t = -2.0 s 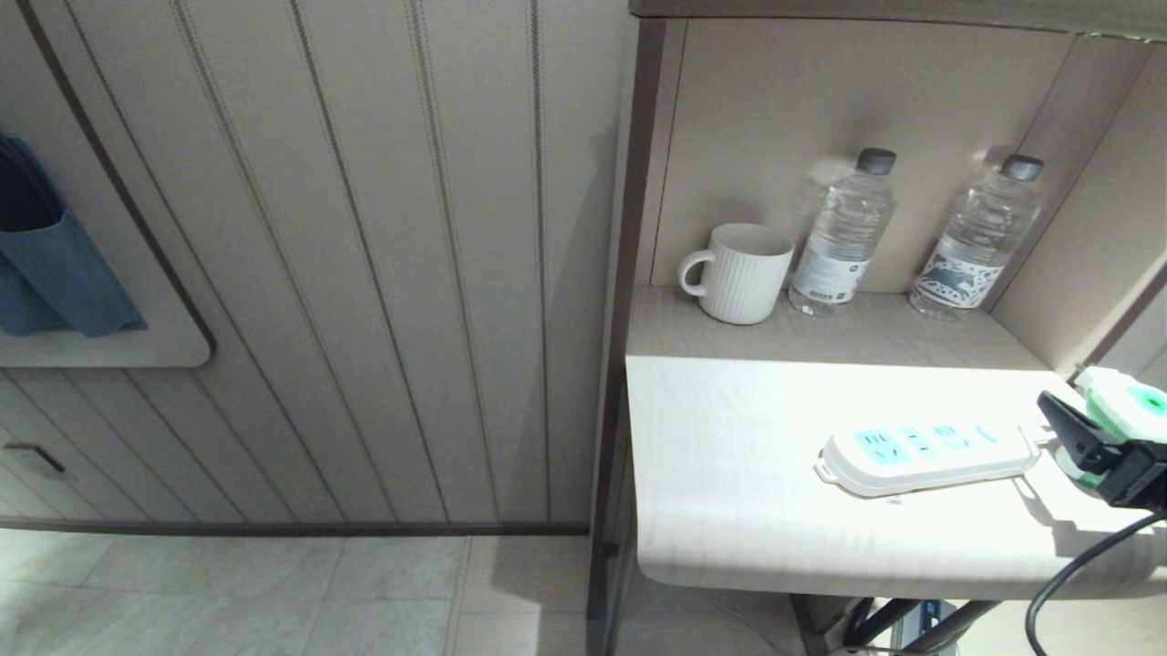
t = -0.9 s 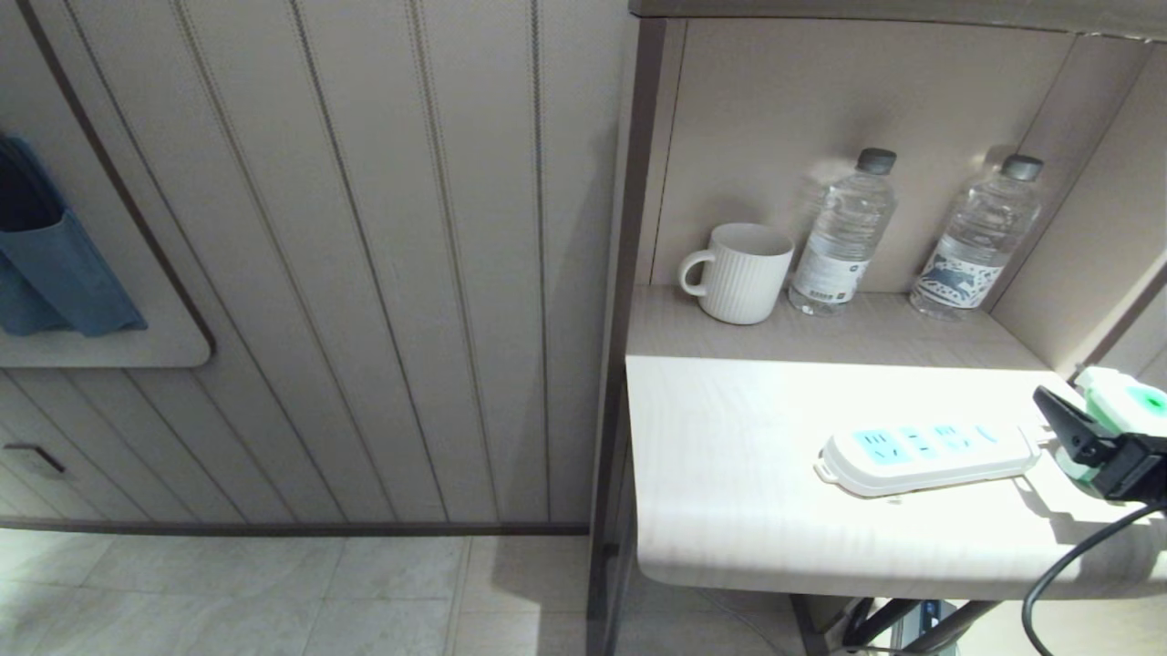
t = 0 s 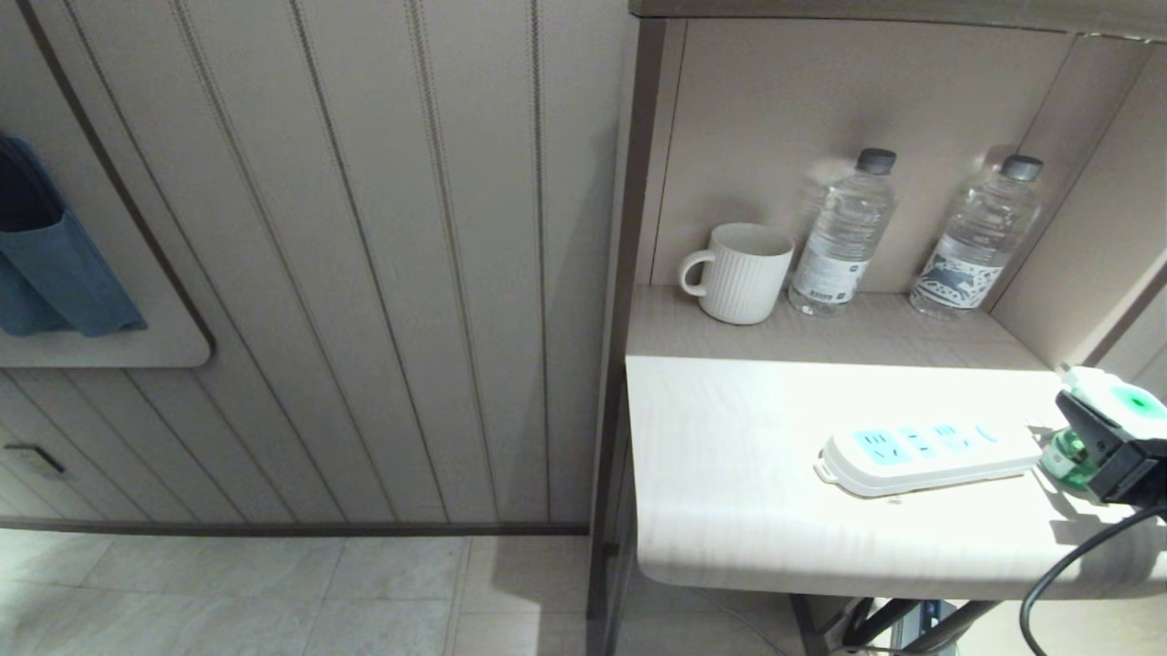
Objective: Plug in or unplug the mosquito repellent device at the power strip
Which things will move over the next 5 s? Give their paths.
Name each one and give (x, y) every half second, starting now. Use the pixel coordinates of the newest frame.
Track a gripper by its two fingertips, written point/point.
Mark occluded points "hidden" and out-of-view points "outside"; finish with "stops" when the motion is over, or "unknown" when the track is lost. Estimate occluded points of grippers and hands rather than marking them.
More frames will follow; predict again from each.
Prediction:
green and white mosquito repellent device: (1103, 428) (1115, 415) hidden hidden hidden hidden (1163, 488) (1157, 471) (1157, 443) (1160, 421) (1159, 425)
robot's right gripper: (1051, 404)/(1114, 408) (1072, 389)/(1136, 395) (1125, 382)/outside outside outside outside outside (1153, 476)/outside (1163, 470)/outside outside outside

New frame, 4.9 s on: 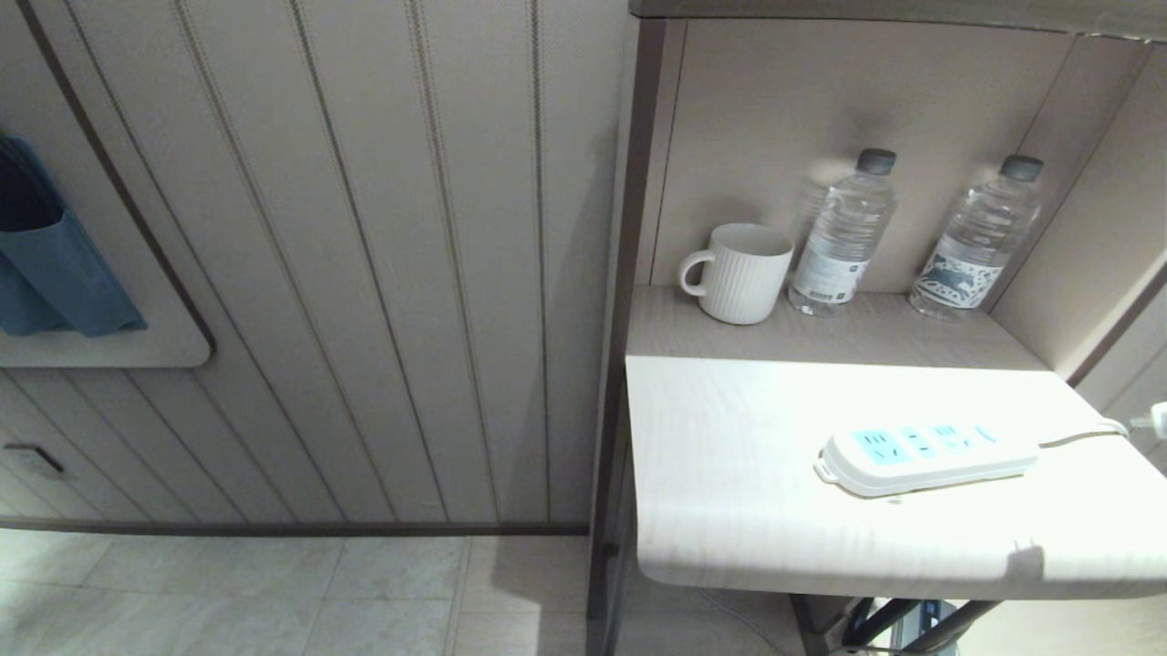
green and white mosquito repellent device: (1160, 421) (1156, 435) (1152, 450) (1129, 454) (1054, 497) (1002, 547) (955, 550) (904, 531) (886, 531) (872, 532) (870, 531)
white power strip: (930, 457) (902, 491) (874, 524) (857, 543) stops
robot's right gripper: outside outside (1158, 455)/outside (1068, 436)/(1124, 421) (971, 483)/(1017, 467) (923, 537)/(963, 517) (881, 547)/(919, 522) (836, 522)/(872, 500) (820, 530)/(855, 509) (811, 531)/(846, 511) (811, 527)/(845, 507)

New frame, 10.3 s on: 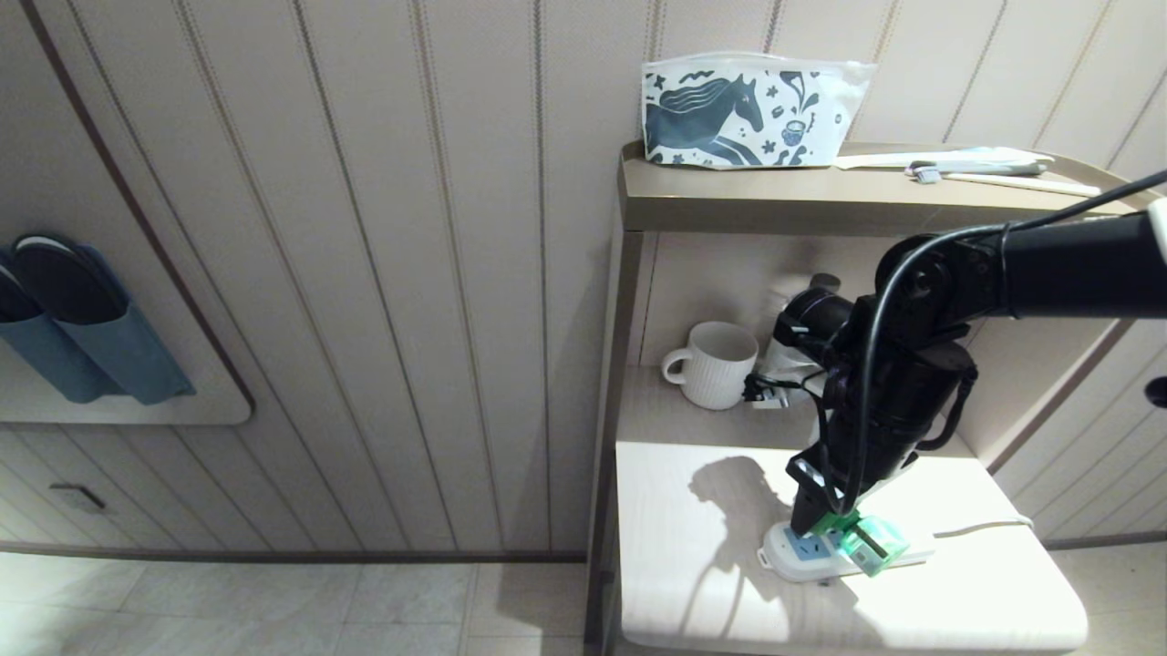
robot's right gripper: (795, 533)/(830, 511) (800, 532)/(835, 510) (798, 538)/(833, 516) (794, 547)/(829, 524) (797, 559)/(831, 536) (799, 563)/(834, 539) (794, 565)/(829, 541) (794, 572)/(829, 548) (790, 573)/(825, 550) (788, 580)/(822, 556) (785, 583)/(819, 559)

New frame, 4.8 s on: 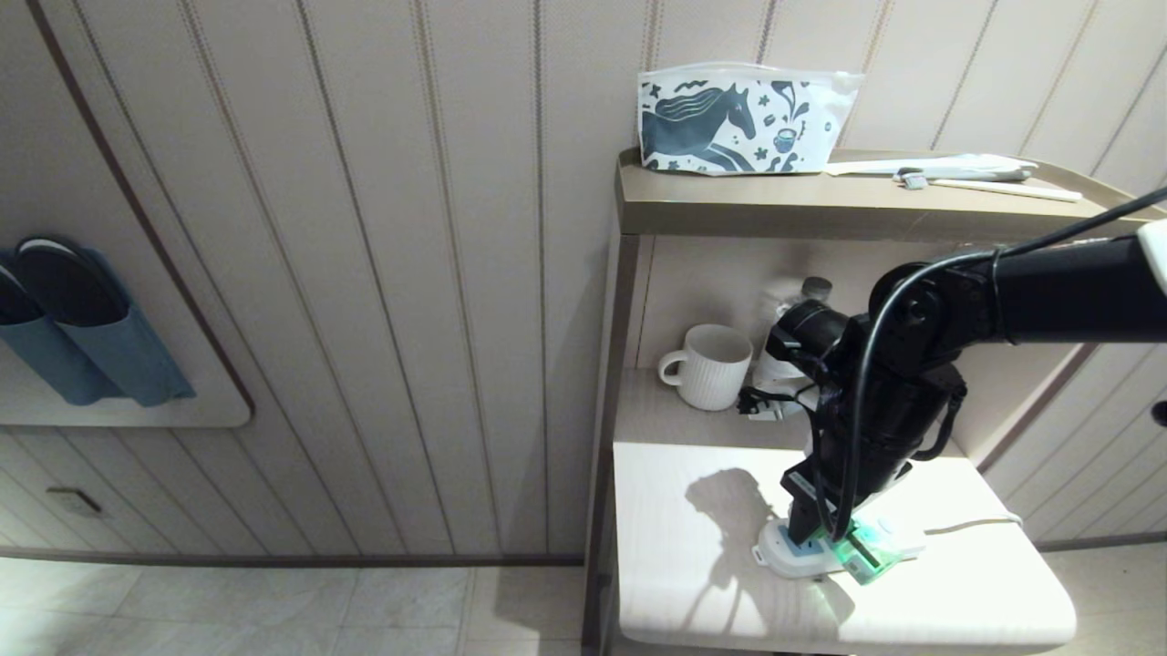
green and white mosquito repellent device: (846, 538) (843, 536) (833, 518) (835, 515) (841, 521) (841, 521) (842, 521) (850, 530) (859, 540) (863, 543) (858, 533)
white power strip: (841, 543) (839, 543) (844, 545) (846, 547) (847, 549) (848, 550) (848, 550) (854, 557) (860, 565) stops
robot's right gripper: (786, 582)/(820, 558) (782, 583)/(816, 560) (772, 582)/(806, 559) (780, 585)/(814, 562) (790, 590)/(825, 565) (789, 583)/(824, 558) (793, 579)/(828, 553) (798, 576)/(833, 551) (801, 569)/(837, 544) (801, 561)/(836, 536) (794, 547)/(831, 522)

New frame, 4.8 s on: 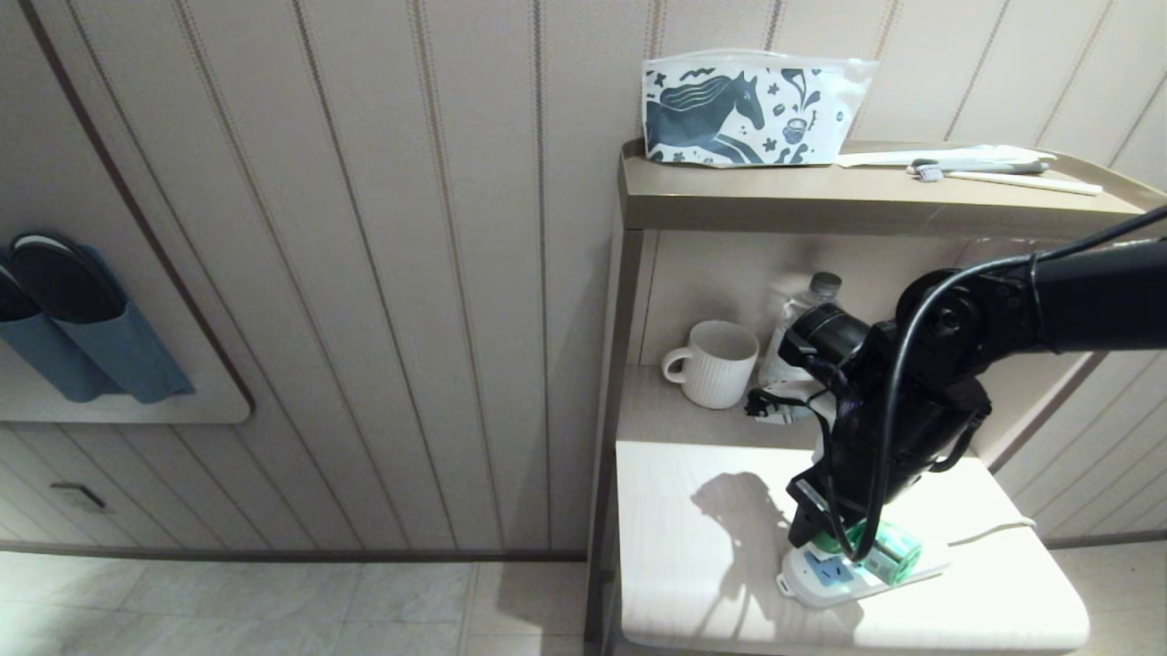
green and white mosquito repellent device: (863, 539) (851, 522) (860, 515) (878, 509) (886, 508) (885, 503) (876, 519) (876, 541) (873, 548) (877, 535) (870, 528)
robot's right gripper: (797, 554)/(833, 529) (787, 537)/(823, 514) (790, 535)/(828, 512) (805, 520)/(845, 495) (817, 516)/(861, 493) (810, 505)/(856, 485) (806, 528)/(852, 508) (806, 546)/(853, 526) (800, 556)/(846, 536) (805, 531)/(852, 513) (800, 530)/(846, 511)

